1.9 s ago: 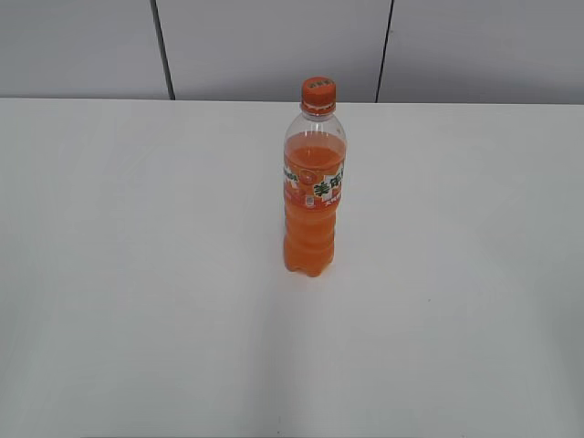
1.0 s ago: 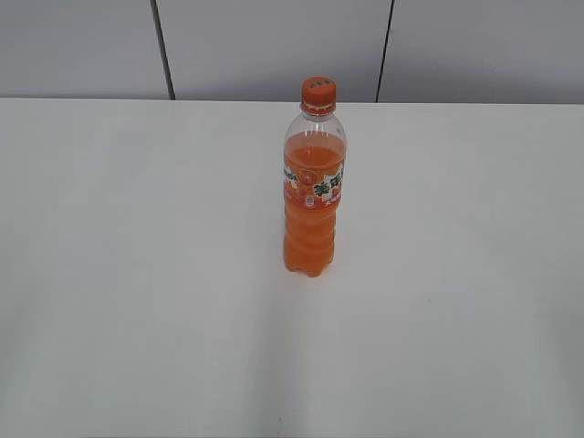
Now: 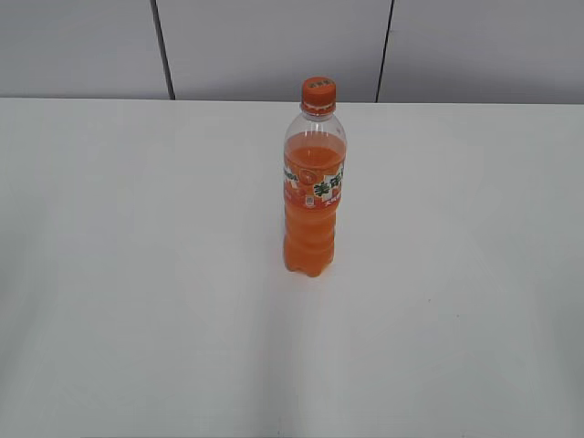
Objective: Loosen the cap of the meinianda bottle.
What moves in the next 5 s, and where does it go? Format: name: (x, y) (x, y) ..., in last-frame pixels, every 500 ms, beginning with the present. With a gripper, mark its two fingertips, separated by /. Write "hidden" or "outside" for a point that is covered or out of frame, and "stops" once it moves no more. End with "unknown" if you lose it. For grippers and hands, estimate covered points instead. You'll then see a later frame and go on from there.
robot's left gripper: outside outside outside outside/(41, 76) (171, 138)/(187, 162) (262, 175)/(276, 206) (305, 184)/(320, 215) (309, 191)/(320, 213) stops

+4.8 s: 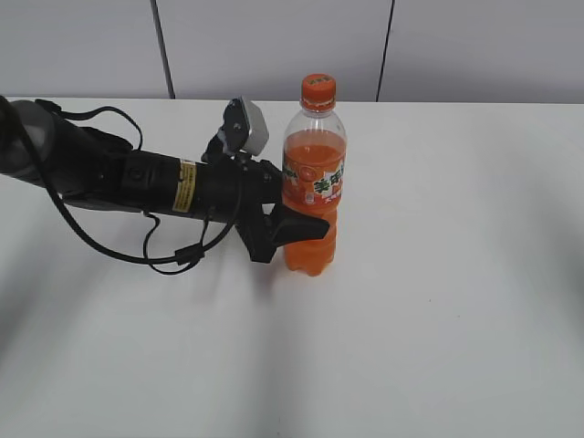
robot's right gripper: outside (571, 37)/outside (377, 50)/(421, 39) (304, 71)/(347, 59) (310, 90)/(350, 77) (311, 100)/(348, 87) (316, 99)/(339, 90) (329, 104)/(334, 83) (337, 106)/(325, 83) (334, 107)/(317, 85) (336, 106)/(313, 87)

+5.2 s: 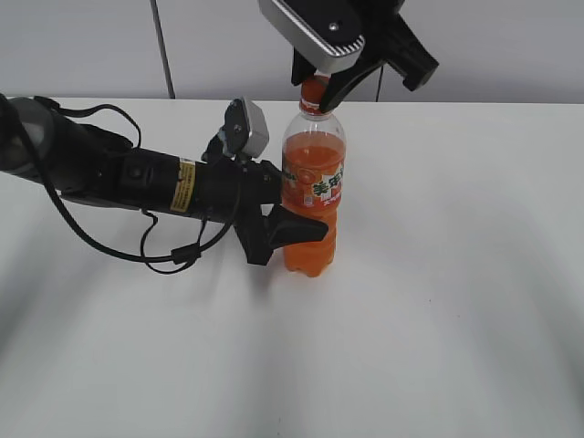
orange bottle cap: (316, 90) (321, 92) (322, 92) (318, 89) (310, 76) (308, 63) (345, 54) (516, 22) (543, 100) (525, 208) (519, 234)
robot's right gripper: (336, 106)/(313, 86) (343, 103)/(319, 84) (344, 102)/(319, 83) (345, 101)/(318, 84) (321, 83)/(291, 69) (324, 74)/(313, 48) (333, 59)/(359, 52) (518, 7)/(545, 6) (533, 150)/(556, 150) (515, 229)/(536, 227) (512, 235)/(533, 233)

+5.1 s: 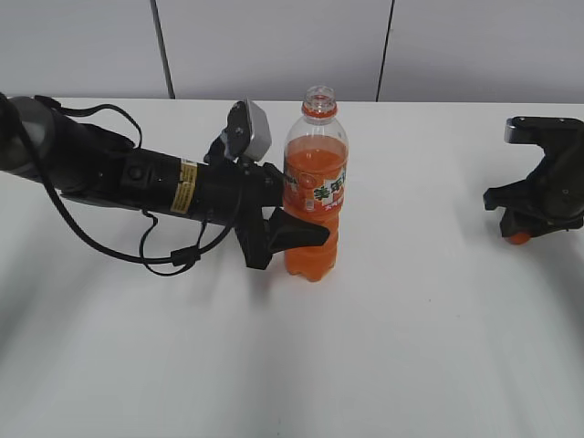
orange bottle cap: (518, 235) (506, 235) (499, 235) stops
robot's left gripper: (312, 199)/(320, 222) (307, 201)/(318, 232) (301, 201)/(312, 233) (250, 204)/(255, 238) (196, 140)/(214, 169) (57, 59)/(102, 74) (38, 35)/(81, 44) outside/(38, 98) outside/(19, 71) outside outside
robot's right gripper: (512, 235)/(533, 233) (500, 236)/(546, 232) (500, 236)/(545, 232) (504, 222)/(550, 218) (505, 225)/(551, 220) (506, 223)/(552, 217) (511, 177)/(558, 170) (530, 92)/(579, 84) (564, 51)/outside (582, 2)/outside outside

